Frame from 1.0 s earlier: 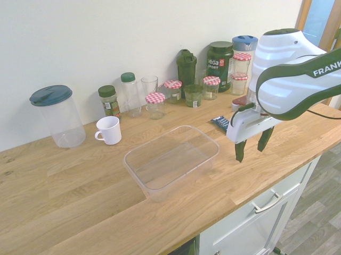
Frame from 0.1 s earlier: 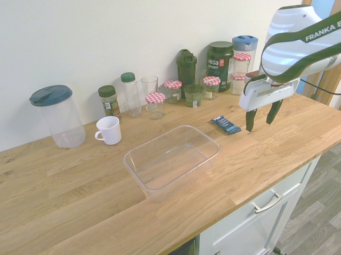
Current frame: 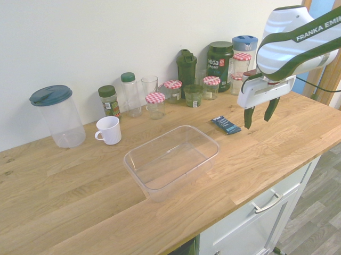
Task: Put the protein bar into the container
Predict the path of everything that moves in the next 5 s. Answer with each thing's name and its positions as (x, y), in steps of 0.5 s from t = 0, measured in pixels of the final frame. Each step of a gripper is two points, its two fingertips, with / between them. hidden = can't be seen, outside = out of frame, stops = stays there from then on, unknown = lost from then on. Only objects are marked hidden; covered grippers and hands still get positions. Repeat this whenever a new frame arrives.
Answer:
blue protein bar: (226, 125) (226, 125) (226, 125) (226, 125) (226, 125) (226, 122) (219, 121) (200, 135) (182, 149) (161, 155) (157, 160)
robot gripper: (248, 129)/(266, 121) (230, 122)/(247, 115) (223, 129)/(239, 122) (221, 132)/(237, 124) (223, 131)/(235, 126) (224, 128)/(231, 123) (217, 126)/(225, 121) (196, 141)/(204, 135) (176, 154)/(185, 148) (157, 161)/(165, 155) (153, 166)/(161, 159)

